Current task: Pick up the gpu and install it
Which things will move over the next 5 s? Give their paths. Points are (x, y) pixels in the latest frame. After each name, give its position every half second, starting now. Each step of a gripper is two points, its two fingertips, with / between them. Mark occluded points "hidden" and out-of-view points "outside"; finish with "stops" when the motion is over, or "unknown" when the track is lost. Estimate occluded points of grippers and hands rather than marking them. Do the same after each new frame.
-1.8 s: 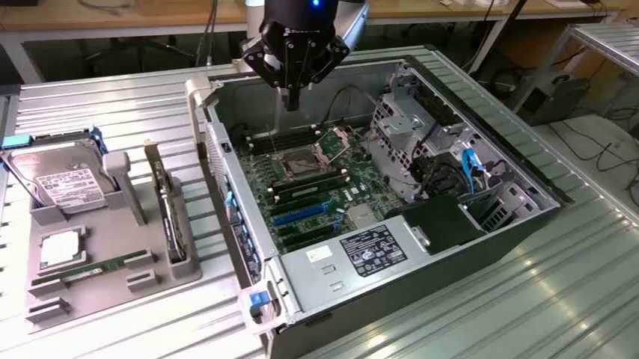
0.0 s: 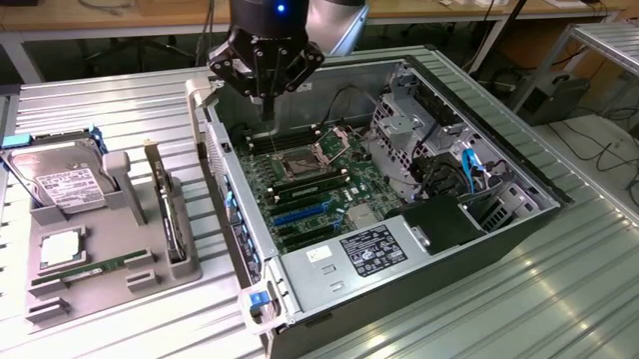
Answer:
gripper: (267, 117)/(267, 117) (252, 123)/(251, 123) (228, 132)/(228, 132) (208, 141)/(208, 141) (187, 151)/(187, 151) (167, 161)/(167, 161) (160, 165)/(159, 165) (160, 165)/(159, 165) (160, 165)/(159, 165) (163, 165)/(156, 166) (171, 163)/(148, 167)

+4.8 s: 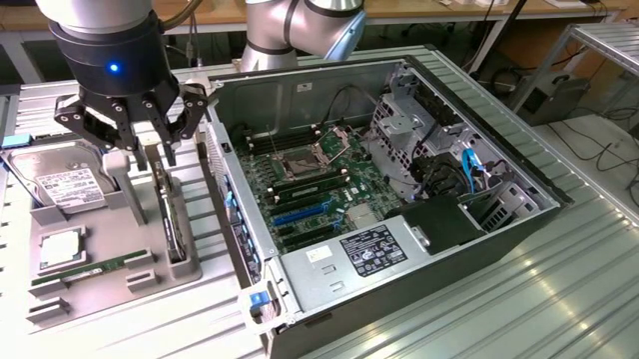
gripper: (168, 164)/(150, 167) (174, 163)/(145, 168) (172, 170)/(143, 175) (171, 176)/(143, 181) (172, 180)/(144, 186) (173, 186)/(146, 191) (175, 192)/(148, 197) (177, 199)/(151, 204) (179, 202)/(153, 208) (179, 206)/(154, 212) (178, 210)/(154, 216)

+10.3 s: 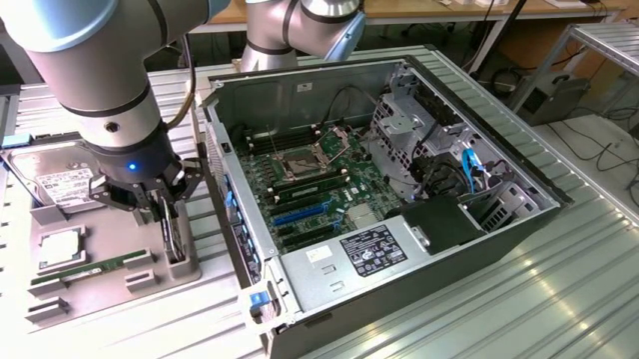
graphics card: (167, 211) (168, 211) (169, 211) (170, 211) (169, 209) (168, 204) (167, 197) (165, 189) (163, 178) (164, 166) (169, 155)
gripper: (174, 216)/(161, 219) (175, 215)/(163, 219) (177, 214)/(166, 218) (178, 212)/(167, 216) (178, 209)/(166, 213) (176, 204)/(164, 207) (174, 197)/(162, 200) (171, 187)/(158, 191) (169, 176)/(155, 180) (169, 162)/(155, 165) (175, 149)/(160, 152)

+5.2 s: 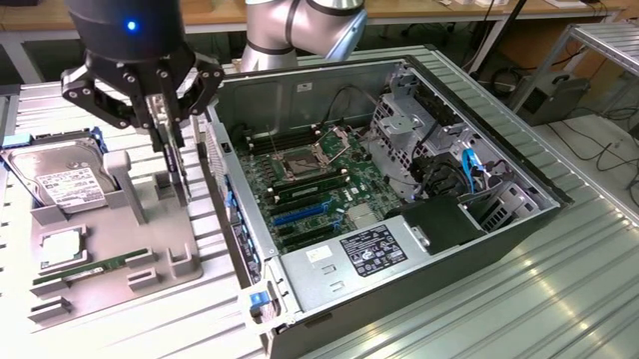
graphics card: (171, 151) (185, 140) (203, 132) (227, 129) (250, 125) (273, 122) (294, 119) (310, 119) (328, 119) (340, 119) (346, 121)
gripper: (178, 144)/(162, 147) (188, 132)/(171, 135) (208, 111)/(191, 114) (231, 105)/(214, 108) (256, 102)/(241, 105) (277, 102)/(263, 105) (296, 103)/(282, 106) (312, 104)/(300, 106) (327, 104)/(315, 106) (347, 106)/(336, 108) (352, 110)/(341, 112)

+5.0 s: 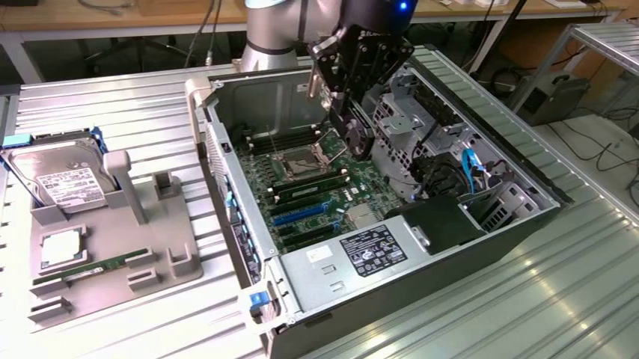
gripper: (352, 110)/(341, 112) (352, 110)/(341, 112) (352, 110)/(341, 112) (352, 110)/(341, 112) (351, 110)/(341, 113) (351, 110)/(341, 114) (350, 111)/(341, 115) (348, 111)/(341, 116) (347, 114)/(341, 120) (345, 117)/(341, 123) (344, 119)/(340, 126)

